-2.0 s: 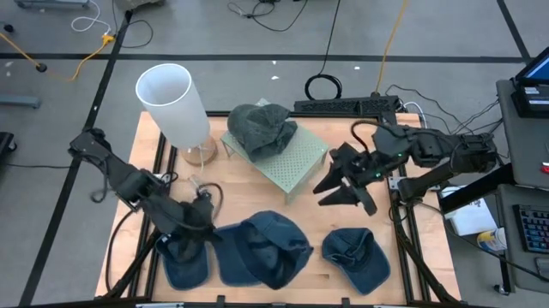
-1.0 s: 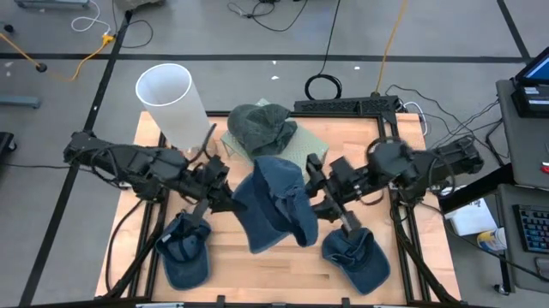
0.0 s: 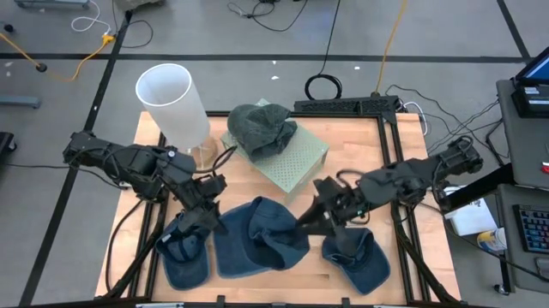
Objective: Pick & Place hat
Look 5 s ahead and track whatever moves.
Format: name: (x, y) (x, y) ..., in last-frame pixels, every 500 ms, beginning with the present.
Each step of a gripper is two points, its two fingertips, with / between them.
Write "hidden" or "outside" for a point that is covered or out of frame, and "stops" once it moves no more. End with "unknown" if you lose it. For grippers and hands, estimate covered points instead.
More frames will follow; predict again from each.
blue baseball cap: (260, 239) (262, 245) (210, 252) (239, 243) (253, 232) (267, 221) (281, 210) (322, 219) (317, 190) (302, 142) (303, 149)
robot's left gripper: (226, 232)/(226, 233) (228, 229)/(228, 229) (220, 216)/(219, 217) (250, 202)/(250, 203) (279, 194)/(279, 195) (294, 182)/(294, 183) (300, 175)/(299, 180) (297, 176)/(295, 186) (276, 160)/(273, 179) (227, 152)/(226, 165) (210, 149)/(206, 162)
robot's right gripper: (297, 233)/(295, 227) (314, 214)/(314, 210) (306, 235)/(300, 231) (315, 206)/(304, 208) (315, 195)/(303, 199) (325, 199)/(313, 204) (326, 199)/(326, 200) (357, 196)/(357, 196) (359, 183)/(359, 183) (336, 160)/(336, 160) (329, 168)/(329, 168)

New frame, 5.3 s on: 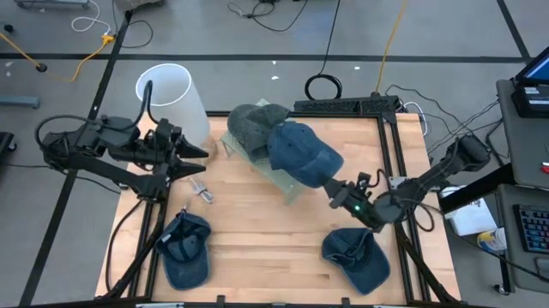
blue baseball cap: (304, 153) (298, 152) (292, 152) stops
robot's left gripper: (209, 155)/(207, 168) (209, 156)/(207, 170) (210, 156)/(208, 170) (214, 159)/(213, 172) (214, 160)/(213, 173) (214, 160)/(213, 173) (216, 160)/(215, 173) (264, 156)/(267, 172) (279, 149)/(284, 163) (274, 140)/(282, 152) (273, 139)/(281, 152)
robot's right gripper: (320, 174)/(320, 174) (307, 171)/(307, 171) (303, 168)/(303, 168) (301, 167)/(302, 167) (304, 169)/(306, 169) (306, 165)/(310, 165) (303, 159)/(307, 160) (301, 161)/(305, 162) (300, 163)/(304, 163) (300, 171)/(305, 171) (310, 189)/(314, 189)

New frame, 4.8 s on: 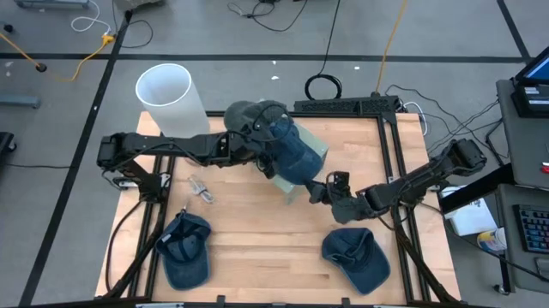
blue baseball cap: (357, 258) (357, 258) (357, 258) (357, 258) (357, 258) (357, 259) (356, 261) (355, 262) (349, 233) (341, 195) (334, 157)
robot's left gripper: (273, 139)/(281, 152) (277, 150)/(283, 163) (280, 159)/(282, 175) (272, 170)/(268, 189) (265, 191)/(256, 206) (260, 208)/(251, 220) (259, 213)/(249, 227) (257, 217)/(247, 230) (253, 224)/(250, 234) (261, 199)/(259, 215) (263, 164)/(266, 184)
robot's right gripper: (304, 179)/(308, 179) (315, 204)/(319, 201) (329, 235)/(330, 231) (351, 248)/(352, 242) (351, 247)/(352, 240) (376, 254)/(379, 247) (379, 251)/(383, 245) (372, 262)/(374, 259) (360, 255)/(360, 255) (342, 200)/(342, 200) (336, 170)/(336, 170)

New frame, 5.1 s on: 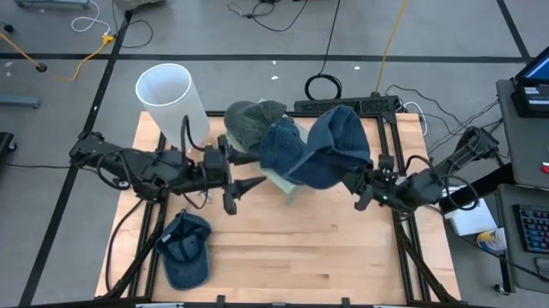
blue baseball cap: (332, 150) (313, 146) (303, 150) (301, 157) (290, 179) (240, 233) (252, 237) (289, 241) (304, 232) (310, 205) (317, 178)
robot's left gripper: (263, 159)/(267, 178) (273, 149)/(278, 167) (278, 151)/(283, 167) (279, 158)/(280, 159) (272, 168)/(272, 169) (219, 205)/(219, 206) (243, 207)/(242, 208) (284, 212)/(284, 212) (292, 207)/(288, 213) (312, 182)/(294, 206) (290, 173)/(281, 191)
robot's right gripper: (333, 167)/(333, 167) (318, 161)/(318, 161) (306, 169)/(306, 169) (304, 177)/(305, 175) (325, 233)/(319, 225) (319, 217)/(309, 216) (301, 202)/(289, 204) (323, 222)/(305, 224) (328, 234)/(326, 234) (341, 228)/(340, 228) (350, 199)/(350, 199)

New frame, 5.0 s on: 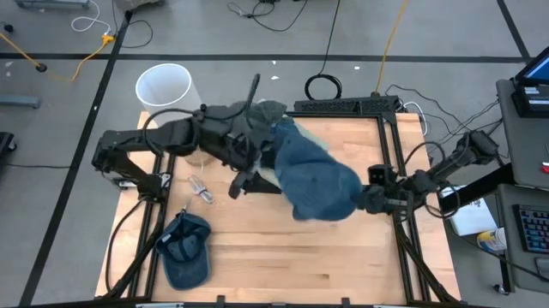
blue baseball cap: (317, 178) (323, 167) (320, 153) (303, 145) (292, 145) (294, 147) stops
robot's left gripper: (290, 173)/(281, 191) (245, 169)/(245, 185) (217, 170)/(219, 187) (210, 174)/(210, 193) (210, 175)/(210, 192) (209, 176)/(209, 194) (209, 177)/(209, 194) (204, 179)/(204, 196) (200, 182)/(199, 199) (197, 182)/(196, 200) (193, 183)/(192, 200)
robot's right gripper: (350, 199)/(350, 199) (345, 187)/(345, 187) (338, 177)/(338, 177) (317, 159)/(317, 159) (306, 162)/(306, 162) (310, 165)/(310, 166) (311, 164)/(313, 164) (306, 168)/(310, 168) (306, 167)/(314, 167) (311, 165)/(320, 167) (315, 164)/(324, 166)

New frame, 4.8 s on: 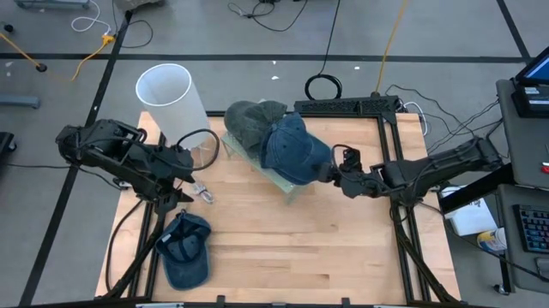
blue baseball cap: (184, 251) (184, 251) (184, 251) (184, 251) (184, 251) (184, 251) (184, 251) (186, 248) (193, 242) (208, 221) (225, 192)
robot's left gripper: (193, 183)/(192, 200) (191, 185)/(191, 202) (178, 204)/(182, 217) (178, 218)/(195, 221) (186, 243)/(205, 242) (187, 250)/(205, 248) (197, 253)/(213, 252) (194, 253)/(205, 252) (200, 252)/(201, 252) (214, 239)/(215, 239) (210, 220)/(210, 220)
robot's right gripper: (312, 165)/(321, 167) (321, 163)/(330, 165) (328, 173)/(337, 172) (320, 179)/(324, 177) (322, 191)/(317, 185) (326, 200)/(319, 192) (326, 200)/(320, 192) (325, 200)/(320, 192) (326, 200)/(322, 195) (353, 196)/(334, 193) (355, 196)/(334, 192)

